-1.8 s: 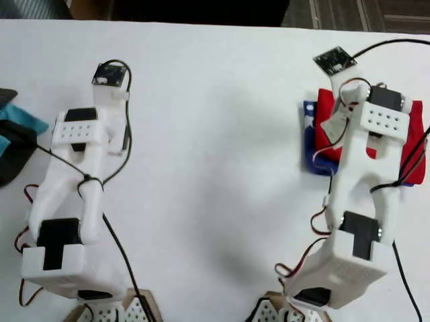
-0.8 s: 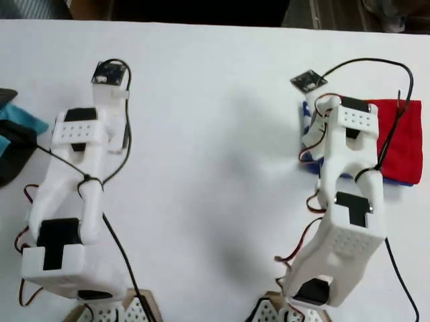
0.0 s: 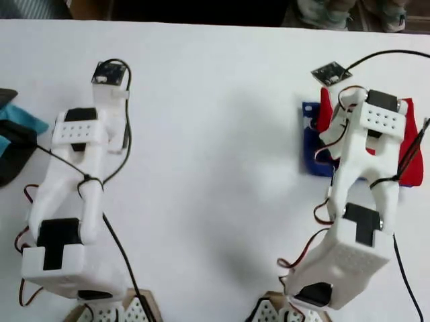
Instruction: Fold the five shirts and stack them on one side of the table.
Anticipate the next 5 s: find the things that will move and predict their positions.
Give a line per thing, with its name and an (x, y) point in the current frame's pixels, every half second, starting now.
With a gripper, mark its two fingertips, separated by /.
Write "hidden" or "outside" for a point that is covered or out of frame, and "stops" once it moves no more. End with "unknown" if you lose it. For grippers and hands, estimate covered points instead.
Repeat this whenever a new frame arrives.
teal shirt: (13, 126) (13, 126) (13, 126) (13, 126) (13, 126) (13, 126) (13, 126) (13, 126) (13, 125) (35, 121) (48, 122)
white printed shirt: hidden hidden hidden hidden hidden hidden hidden hidden hidden (70, 176) (60, 185)
left gripper: (123, 130)/(128, 133) (123, 130)/(128, 133) (123, 130)/(128, 133) (123, 130)/(128, 133) (123, 130)/(128, 133) (33, 137)/(44, 141) outside outside (3, 129)/(13, 135) (91, 107)/(97, 119) (37, 154)/(54, 171)
right gripper: (335, 132)/(343, 128) (333, 134)/(341, 129) (328, 134)/(336, 130) (340, 138)/(348, 134) (340, 138)/(349, 134) (348, 143)/(357, 140) (340, 166)/(349, 163) (331, 182)/(341, 179) (329, 182)/(339, 179) (312, 181)/(321, 177) (288, 174)/(296, 169)

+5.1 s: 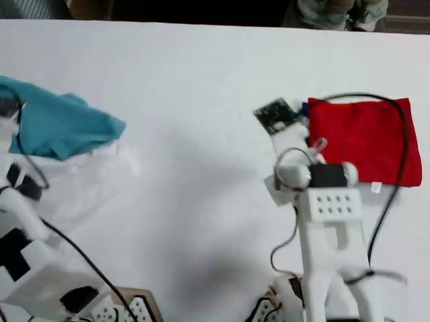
teal shirt: (50, 123) (50, 125) (50, 125) (50, 125) (50, 125) (50, 125) (50, 125) (52, 126) (54, 129) (56, 133) (54, 136)
black shirt: hidden (11, 142) (11, 142) (11, 142) hidden hidden hidden (12, 154) hidden hidden (12, 154)
white printed shirt: (58, 187) (52, 196) (48, 200) (47, 201) (49, 200) (50, 199) (51, 197) (75, 178) (114, 176) (156, 181) (173, 182)
left gripper: (19, 166)/(39, 185) (0, 215)/(7, 222) outside (2, 194)/(13, 205) (17, 177)/(33, 190) (30, 175)/(48, 190) (39, 182)/(47, 192) (99, 135)/(104, 140) (89, 110)/(96, 115) (59, 94)/(68, 99) (43, 110)/(56, 118)
right gripper: (283, 172)/(291, 167) (239, 140)/(246, 134) (190, 141)/(196, 134) (144, 140)/(151, 133) (181, 113)/(188, 107) (235, 92)/(243, 87) (280, 139)/(288, 134) (284, 177)/(293, 173) (283, 188)/(292, 185) (283, 195)/(292, 191) (282, 197)/(291, 194)

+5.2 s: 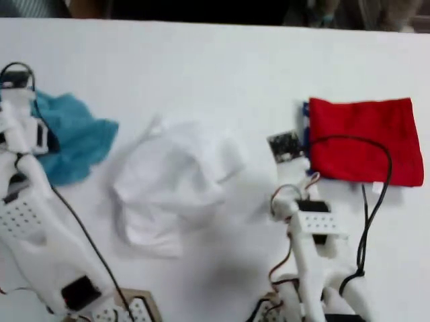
teal shirt: (52, 137) (25, 166) stops
black shirt: (12, 154) (1, 144) stops
white printed shirt: (173, 182) (173, 182) (173, 182) (173, 182) (173, 182) (176, 180) (171, 183) (173, 177) (178, 168) (183, 160) (188, 157)
left gripper: (41, 125)/(56, 135) outside outside outside (116, 142)/(125, 156) (116, 182)/(123, 188) (46, 199)/(54, 200) (22, 201)/(32, 202) (12, 201)/(25, 203) (3, 200)/(19, 205) (6, 196)/(22, 201)
right gripper: (282, 197)/(290, 194) (280, 197)/(289, 194) (254, 194)/(264, 187) (227, 191)/(239, 181) (200, 188)/(214, 174) (244, 145)/(252, 139) (208, 164)/(217, 155) (204, 154)/(213, 145) (214, 132)/(222, 126) (224, 111)/(231, 107) (209, 145)/(217, 138)

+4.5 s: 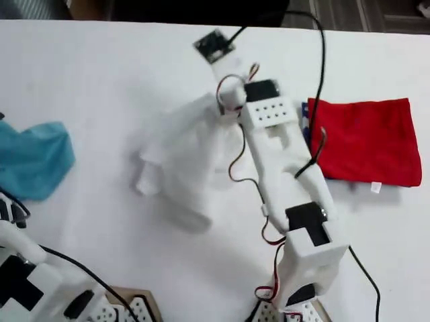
white printed shirt: (183, 160) (188, 157) (192, 154) (197, 152) (183, 146) (168, 139) (153, 133) (188, 156) (194, 154) stops
left gripper: (3, 200)/(19, 205) (6, 196)/(22, 201) (10, 192)/(25, 198) (13, 188)/(28, 195) (26, 183)/(41, 191) (41, 178)/(55, 187) (56, 172)/(69, 182) (61, 171)/(73, 181) (93, 165)/(103, 178) (136, 157)/(141, 173) (150, 163)/(152, 180)
right gripper: (224, 111)/(231, 107) (209, 145)/(217, 138) (194, 180)/(202, 170) (179, 214)/(188, 202) (178, 178)/(186, 170) (176, 143)/(184, 135) (173, 107)/(181, 99) (209, 104)/(217, 99) (246, 103)/(256, 98) (275, 101)/(286, 97) (281, 104)/(291, 99)

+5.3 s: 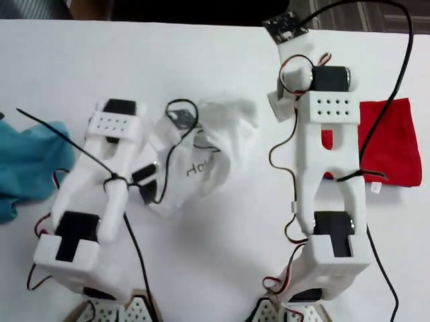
white printed shirt: (196, 152) (196, 152) (196, 150) (181, 148) (166, 145) (151, 142) (159, 142) (173, 165) (196, 180) (201, 169) (202, 166)
left gripper: (157, 166)/(157, 183) (160, 167)/(160, 184) (161, 166)/(159, 178) (129, 162)/(129, 173) (98, 158)/(100, 168) (67, 154)/(71, 163) (67, 154)/(71, 163) (67, 146)/(71, 155) (67, 146)/(71, 155) (73, 156)/(77, 166) (76, 161)/(80, 171)
right gripper: (281, 105)/(292, 100) (281, 105)/(292, 100) (279, 113)/(290, 108) (242, 129)/(253, 123) (205, 145)/(216, 137) (169, 161)/(179, 152) (218, 135)/(226, 131) (236, 184)/(243, 178) (276, 198)/(284, 193) (292, 143)/(305, 138) (258, 111)/(274, 105)

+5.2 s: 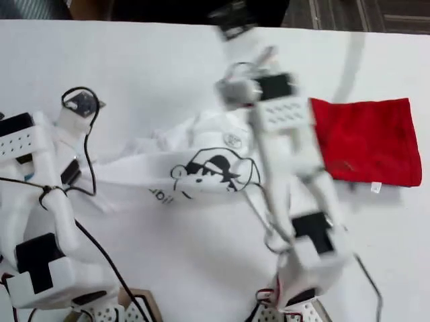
white printed shirt: (202, 168) (202, 168) (200, 168) (190, 178) (188, 184) (193, 186) (192, 187) (190, 187) stops
right gripper: (230, 104)/(249, 98) (192, 130)/(206, 124) (225, 125)/(232, 122) (238, 175)/(246, 170) (246, 179)/(256, 173) (251, 152)/(264, 146) (244, 171)/(256, 165) (249, 180)/(259, 175) (243, 165)/(254, 159) (234, 170)/(245, 163) (224, 174)/(236, 167)

